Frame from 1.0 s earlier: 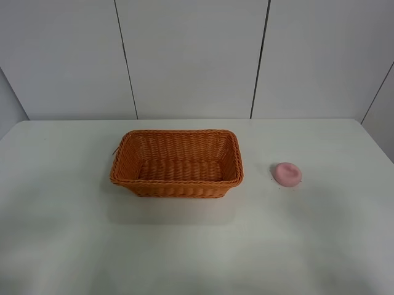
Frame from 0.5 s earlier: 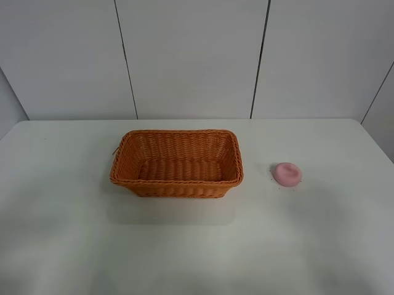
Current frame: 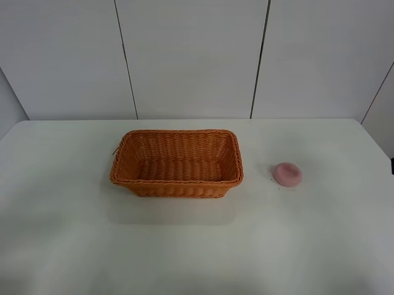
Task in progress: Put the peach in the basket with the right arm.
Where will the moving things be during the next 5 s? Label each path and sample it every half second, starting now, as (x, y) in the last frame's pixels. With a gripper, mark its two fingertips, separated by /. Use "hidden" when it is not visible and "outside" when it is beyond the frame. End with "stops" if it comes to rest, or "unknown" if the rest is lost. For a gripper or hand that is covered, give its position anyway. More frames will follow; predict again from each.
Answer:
pink peach: (288, 174) (288, 174) (288, 174) (288, 174) (288, 174) (293, 164) (304, 131) (289, 108) (215, 132) (190, 159) (181, 169)
black robot gripper: outside (326, 159)/(379, 159) (297, 163)/(338, 163) (278, 169)/(315, 166) (276, 179)/(305, 175) (289, 170)/(299, 163) (300, 137)/(309, 130) (284, 115)/(293, 107) (209, 136)/(221, 129) (178, 162)/(204, 151) (170, 141)/(206, 129)

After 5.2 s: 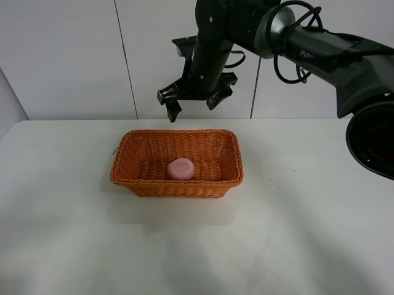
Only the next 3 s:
black robot gripper: (172, 122)/(211, 110) (219, 105)/(256, 101) (284, 97)/(323, 100) (312, 110)/(358, 111) (339, 123)/(393, 123) outside outside

